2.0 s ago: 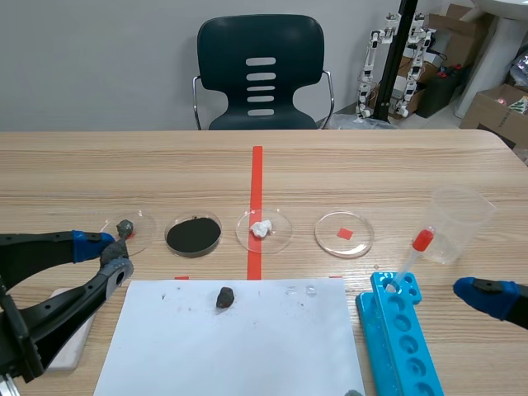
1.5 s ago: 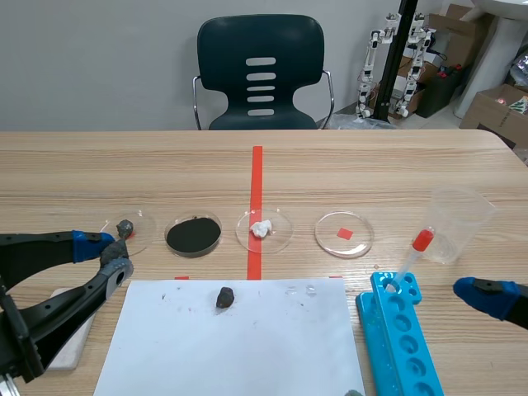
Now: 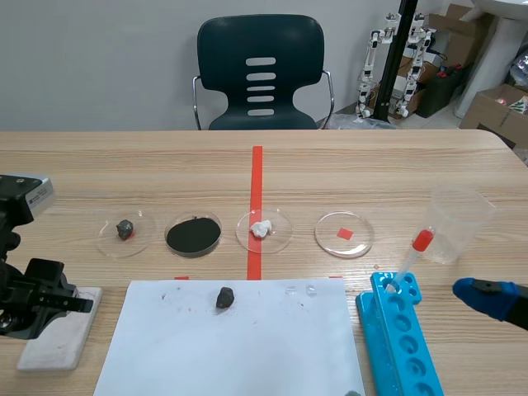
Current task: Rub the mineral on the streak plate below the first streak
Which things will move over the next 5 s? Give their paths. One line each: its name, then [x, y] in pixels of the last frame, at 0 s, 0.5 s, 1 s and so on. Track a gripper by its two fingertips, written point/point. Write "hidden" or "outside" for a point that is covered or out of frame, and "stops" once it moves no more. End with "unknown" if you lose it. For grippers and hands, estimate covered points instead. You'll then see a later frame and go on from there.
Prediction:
dark mineral piece: [58, 304] [35, 322] [42, 330] [47, 334] [50, 335] [50, 334] [50, 334] [55, 333] [62, 332] [59, 332] [51, 333]
robot's left gripper: [61, 300]/[73, 301] [26, 332]/[39, 331] [30, 343]/[42, 342] [44, 347]/[56, 346] [43, 347]/[55, 345] [74, 341]/[85, 340] [27, 346]/[40, 345] [62, 343]/[73, 342] [35, 348]/[47, 347] [63, 345]/[74, 344] [48, 346]/[60, 345]

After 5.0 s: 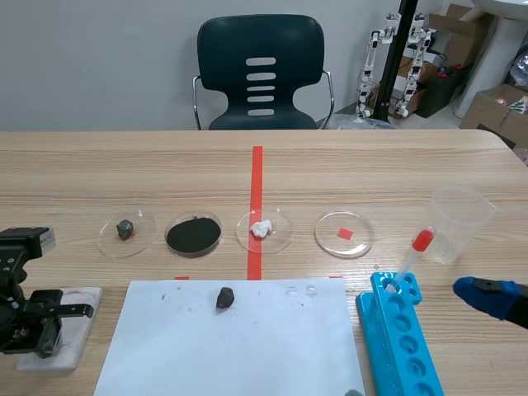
dark mineral piece: [51, 333] [42, 333] [39, 314] [62, 210] [100, 219] [98, 235] [99, 244] [100, 251] [107, 251] [108, 246] [108, 245]
robot's left gripper: [48, 346]/[60, 345] [47, 343]/[59, 342] [26, 321]/[38, 321] [56, 216]/[68, 218] [98, 226]/[110, 231] [96, 242]/[108, 249] [97, 253]/[109, 260] [98, 257]/[110, 265] [106, 259]/[117, 267] [106, 250]/[117, 258] [106, 251]/[118, 259]

